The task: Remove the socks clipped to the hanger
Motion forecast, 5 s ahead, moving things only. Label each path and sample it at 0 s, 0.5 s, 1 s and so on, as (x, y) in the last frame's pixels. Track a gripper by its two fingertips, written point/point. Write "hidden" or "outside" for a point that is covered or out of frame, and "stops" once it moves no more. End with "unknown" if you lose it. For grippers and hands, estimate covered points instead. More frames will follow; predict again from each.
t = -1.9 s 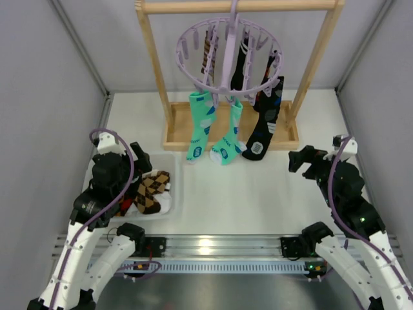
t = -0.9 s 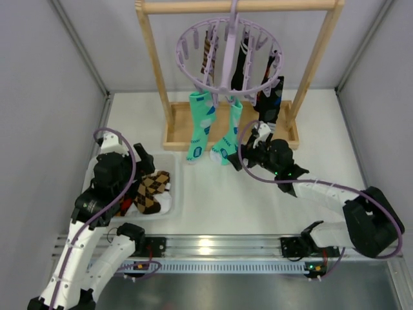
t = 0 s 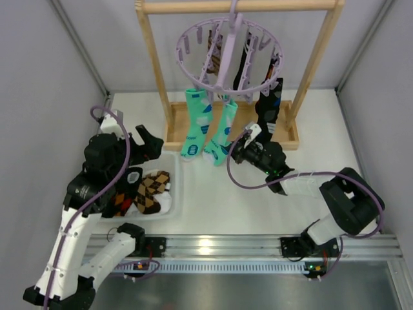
mint green patterned sock: (221, 136) (211, 148) (211, 149) (208, 147) (206, 147) (208, 149) (222, 162) (229, 169) (182, 167) (145, 187) (150, 192)
black sock with white stripes: (242, 65) (248, 67) (243, 67) (246, 65) (248, 64) (250, 63) (251, 63) (245, 68) (240, 66) stops
robot's left gripper: (140, 146)/(162, 140) (196, 116)/(225, 120) (209, 102)/(240, 105) (209, 97)/(234, 99) (210, 97)/(231, 99) (216, 97)/(222, 98) (215, 98)/(224, 99) (172, 120)/(200, 122) (105, 134)/(134, 124) (89, 139)/(117, 126) (97, 139)/(125, 127)
robot's right gripper: (223, 144)/(223, 144) (211, 157)/(211, 157) (207, 163)/(208, 163) (199, 164)/(199, 164) (197, 165)/(198, 165) (196, 167)/(197, 166) (207, 174)/(208, 173) (215, 166)/(215, 166) (166, 157)/(167, 156) (134, 193)/(135, 190) (150, 188)/(158, 167)

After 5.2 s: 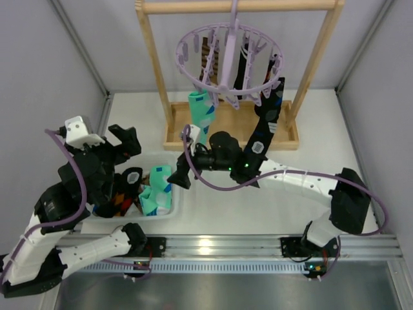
mint green patterned sock: (201, 124) (199, 123) (199, 122) (205, 124) (222, 128) (236, 133) (245, 139) (247, 142) (247, 142) (246, 147) (223, 156)
red and orange argyle sock: (265, 86) (264, 87) (264, 87) (263, 88) (261, 81) (254, 72) (247, 72) (246, 72) (246, 72) (247, 73) (244, 79)
brown striped sock: (210, 67) (212, 67) (212, 67) (211, 67) (205, 70) (197, 77) (191, 86) stops
black sock with white stripes: (242, 68) (243, 68) (243, 67) (242, 68) (236, 68) (220, 70) (211, 73) stops
robot's left gripper: (106, 137)/(134, 128) (177, 145)/(201, 149) (187, 129)/(205, 135) (208, 135)/(209, 135) (226, 143)/(226, 143) (246, 147)/(246, 147) (253, 150)/(253, 150) (256, 152)/(256, 152) (256, 153)/(256, 153) (252, 157)/(252, 157) (227, 152)/(227, 152)
robot's right gripper: (167, 179)/(177, 160) (222, 164)/(238, 147) (240, 173)/(255, 153) (240, 169)/(258, 151) (247, 126)/(269, 117) (222, 111)/(243, 103) (233, 105)/(252, 97) (231, 101)/(248, 94) (236, 97)/(244, 95) (237, 96)/(243, 95) (232, 105)/(253, 98)

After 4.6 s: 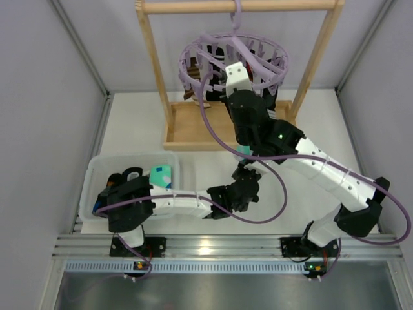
mint green patterned sock: (245, 152) (215, 157) (183, 153) (147, 175) (151, 178) (155, 176) stops
red and orange argyle sock: (247, 73) (243, 82) (242, 87) (249, 88) (254, 87) (256, 87) (256, 87) (253, 88) stops
brown striped sock: (195, 84) (192, 90) (194, 87) (196, 84) (200, 79) (201, 77) (201, 77) (199, 80) stops
black sock with white stripes: (216, 73) (214, 74) (215, 73) (223, 72) (227, 72) (228, 72) (228, 72) (226, 72) (224, 72) stops
robot's left gripper: (249, 159)/(249, 159) (215, 152)/(215, 152) (173, 146)/(173, 146) (122, 149)/(122, 149) (136, 173)/(137, 172) (126, 182)/(145, 166) (131, 164)/(155, 156) (134, 163)/(159, 163) stops
robot's right gripper: (237, 96)/(244, 94) (235, 107)/(258, 100) (242, 112)/(265, 105) (241, 120)/(264, 113) (239, 125)/(261, 117) (264, 125)/(285, 122) (273, 121)/(295, 121) (264, 121)/(282, 120) (258, 132)/(274, 131) (255, 132)/(264, 133) (259, 133)/(260, 133)

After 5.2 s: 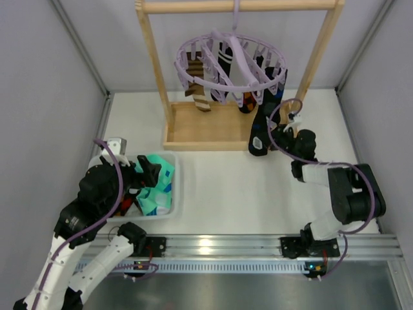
black sock with blue and grey patches: (267, 116) (240, 127) (229, 134) (214, 139) (201, 138) (190, 140) (189, 139) (189, 138) (189, 139) (182, 163) (184, 171)
red and orange argyle sock: (250, 88) (256, 87) (262, 101) (261, 110) (257, 115) (245, 120) (241, 121) stops
round lilac clip hanger: (230, 63) (224, 64) (225, 62) (224, 60) (223, 57) (225, 55) (228, 54) stops
brown striped sock: (197, 81) (201, 79) (215, 79) (237, 71) (243, 75) (257, 79) (266, 83) (267, 83) (268, 83) (265, 83) (263, 82)
black sock with white stripes: (222, 72) (227, 74) (245, 81) (257, 81) (262, 86) (264, 102) (267, 108) (266, 106) (267, 107) (263, 107) (262, 105)
robot's left gripper: (136, 164)/(160, 165) (140, 164)/(163, 164) (147, 161)/(169, 162) (145, 141)/(169, 141) (150, 119)/(176, 119) (180, 105)/(209, 110) (191, 101)/(217, 105) (190, 96)/(210, 98) (189, 93)/(204, 94) (195, 92)/(200, 92) (184, 95)/(206, 97)
robot's right gripper: (257, 134)/(258, 134) (223, 149)/(224, 149) (204, 160)/(204, 160) (186, 166)/(187, 166) (171, 165)/(172, 165) (161, 167)/(161, 167) (161, 168)/(161, 167) (163, 169)/(163, 168) (165, 172)/(166, 171) (167, 173)/(167, 173) (194, 172)/(194, 171)

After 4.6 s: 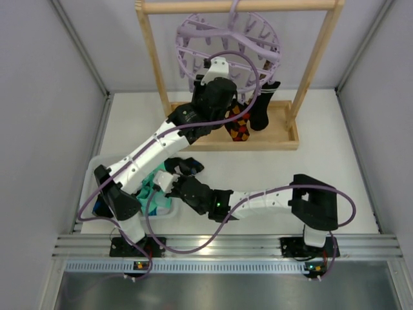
black sock with blue and grey patches: (179, 170) (186, 171) (192, 172) (147, 174) (147, 186) (149, 184) stops
red and orange argyle sock: (238, 121) (239, 121) (241, 121) (246, 120) (246, 120) (248, 120) (251, 119) (252, 119) (255, 118) (255, 118) (252, 121)
brown striped sock: (264, 83) (262, 82) (260, 81) (265, 83) (261, 81) (261, 80) (259, 77) stops
black sock with white stripes: (261, 107) (262, 105) (263, 103) (270, 106) (265, 101) (268, 102) (267, 99) stops
robot's left gripper: (195, 92)/(201, 92) (176, 95)/(204, 96) (127, 114)/(158, 109) (100, 122)/(130, 114) (93, 125)/(123, 116) (98, 127)/(128, 119) (119, 128)/(147, 124) (148, 137)/(174, 140) (144, 142)/(169, 147) (145, 144)/(171, 151) (150, 135)/(177, 139)
robot's right gripper: (169, 173)/(169, 173) (198, 169)/(198, 169) (191, 166)/(191, 165) (138, 170)/(138, 169) (140, 194)/(140, 194) (140, 194)/(146, 179) (182, 167)/(195, 148) (252, 132)/(273, 124) (252, 126)/(266, 116) (249, 117)/(253, 111) (243, 124)/(244, 123)

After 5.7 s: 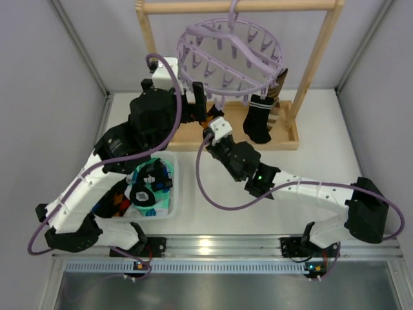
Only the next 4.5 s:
red and orange argyle sock: (212, 130) (198, 133) (197, 131) (196, 132) (195, 132) (194, 136) (202, 149) (210, 163) (171, 165) (138, 180)
brown striped sock: (274, 99) (267, 110) (265, 105) (265, 106) (265, 109) (265, 112) (269, 110) (273, 107) (270, 98) (273, 97)
black sock with white stripes: (258, 119) (245, 127) (244, 124) (242, 124) (240, 125) (239, 127) (246, 126) (253, 125) (253, 122) (258, 120)
robot's left gripper: (173, 94)/(204, 97) (181, 88)/(213, 91) (190, 90)/(215, 94) (189, 94)/(212, 98) (187, 92)/(204, 95) (191, 92)/(199, 93) (188, 93)/(205, 96) (142, 112)/(172, 110) (114, 129)/(142, 126) (113, 132)/(140, 128)
robot's right gripper: (207, 130)/(207, 129) (193, 131)/(194, 130) (191, 129)/(192, 129) (189, 130)/(190, 129) (187, 131)/(187, 131) (187, 138)/(188, 137) (205, 151)/(206, 150) (208, 148)/(209, 148) (153, 154)/(153, 153) (131, 189)/(131, 189)

